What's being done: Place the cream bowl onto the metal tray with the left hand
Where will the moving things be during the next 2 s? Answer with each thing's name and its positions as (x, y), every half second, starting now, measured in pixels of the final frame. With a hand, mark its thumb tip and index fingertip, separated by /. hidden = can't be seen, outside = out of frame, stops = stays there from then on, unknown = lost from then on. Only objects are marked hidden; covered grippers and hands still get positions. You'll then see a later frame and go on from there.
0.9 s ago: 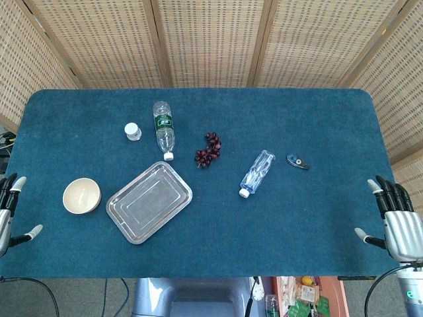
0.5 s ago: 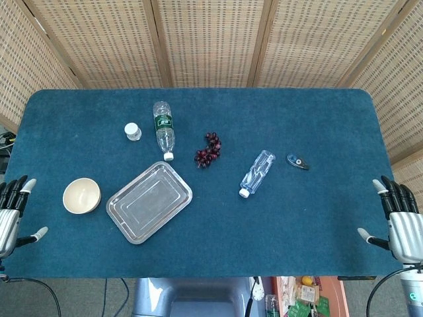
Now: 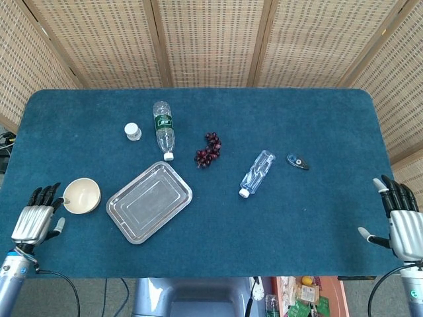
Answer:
cream bowl: (82, 196) (82, 196) (82, 196) (78, 190) (109, 189)
left robot hand: (63, 219)/(68, 201) (78, 225)/(81, 203) (84, 220)/(84, 207) (80, 210)/(78, 203) (105, 209)/(105, 203)

